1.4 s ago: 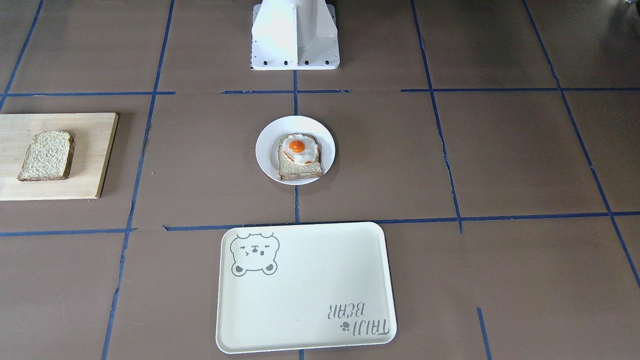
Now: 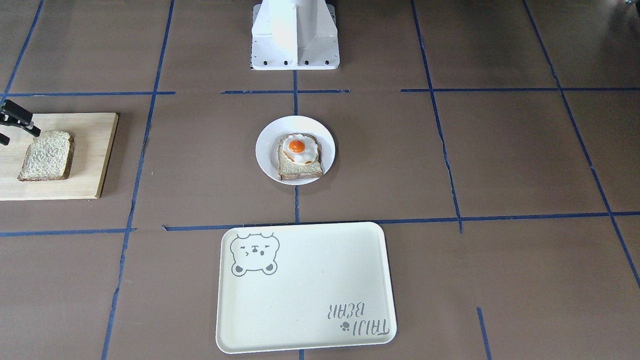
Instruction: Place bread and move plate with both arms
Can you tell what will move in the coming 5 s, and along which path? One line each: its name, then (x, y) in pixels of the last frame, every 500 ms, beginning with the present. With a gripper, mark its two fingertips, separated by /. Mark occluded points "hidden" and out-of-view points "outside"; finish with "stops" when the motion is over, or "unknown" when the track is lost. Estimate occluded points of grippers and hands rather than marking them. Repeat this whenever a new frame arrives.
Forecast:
plain bread slice: (47, 156) (47, 156) (47, 156) (47, 156) (52, 155) (58, 154) (66, 154) (80, 157) (149, 168) (217, 179) (256, 170)
robot's right gripper: (39, 134)/(10, 141) (46, 141)/(19, 147) (49, 141)/(23, 147) (51, 141)/(27, 147) (46, 144)/(38, 146) (44, 145)/(42, 145) (50, 140)/(49, 141) (56, 142)/(55, 142) (93, 158)/(92, 159) (189, 165)/(189, 165) (267, 146)/(266, 146)

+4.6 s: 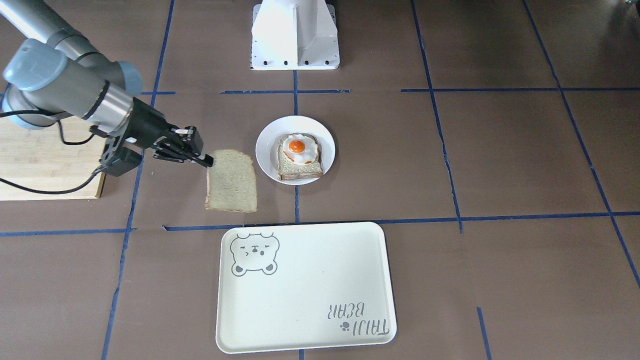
plain bread slice: (231, 181) (262, 167) (293, 153) (307, 146) (302, 147) stops
robot's left gripper: outside outside outside outside outside outside outside outside outside (626, 134)/(591, 121) (564, 123)/(537, 106)
robot's right gripper: (211, 164)/(210, 164) (276, 142)/(275, 142) (292, 130)/(292, 130) (285, 131)/(284, 131) (278, 135)/(278, 135) (281, 139)/(266, 145) (244, 161)/(211, 165) (150, 162)/(107, 169) (23, 140)/outside outside outside

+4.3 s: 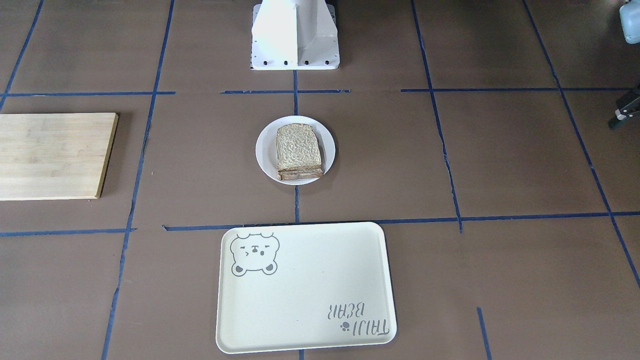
plain bread slice: (298, 148) (298, 148) (298, 148) (298, 148) (298, 148) (298, 148) (298, 148) (296, 148) (292, 147) (288, 149) (290, 176)
white round plate: (295, 150) (295, 150) (295, 150) (295, 150) (295, 150) (295, 150) (295, 150) (293, 150) (291, 151) (288, 153) (290, 177)
bread slice with fried egg: (300, 157) (300, 157) (300, 157) (300, 157) (300, 157) (300, 157) (300, 157) (298, 157) (294, 158) (291, 160) (296, 186)
robot's left gripper: outside/(611, 127) (586, 125)/(557, 108) (525, 127)/(499, 111) (463, 135)/(436, 121) (409, 138)/(385, 124) (358, 136)/(339, 123) (337, 140)/(317, 129) (332, 144)/(317, 136) (324, 143)/(321, 142) (320, 142)/(319, 141) (318, 140)/(317, 140)

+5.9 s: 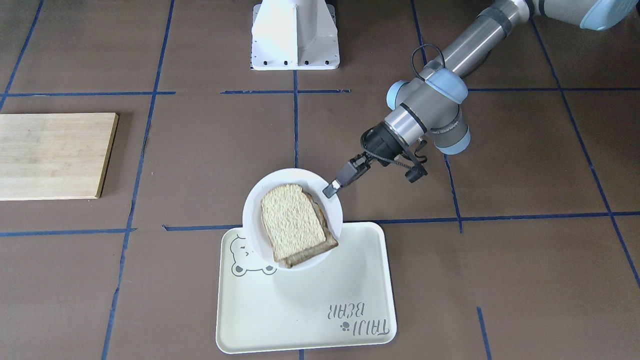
plain bread slice: (292, 222) (322, 317) (301, 311) (280, 295) (285, 290) (287, 287) stops
white round plate: (293, 219) (322, 310) (303, 302) (284, 285) (289, 282) (293, 282) stops
bread slice with fried egg: (303, 230) (336, 315) (316, 310) (296, 295) (300, 291) stops
robot's left gripper: (332, 226)/(331, 227) (353, 282)/(353, 282) (331, 275)/(331, 276) (315, 255)/(314, 256) (320, 254)/(319, 254) (342, 254)/(334, 260) (413, 238)/(389, 245) (494, 203)/(453, 201) (626, 159)/(573, 151) outside/(625, 103) outside/(634, 91)

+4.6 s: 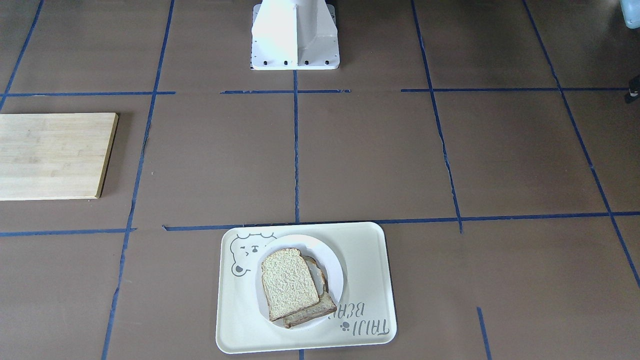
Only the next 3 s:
robot's left gripper: outside/(627, 100) outside/(634, 90) stops

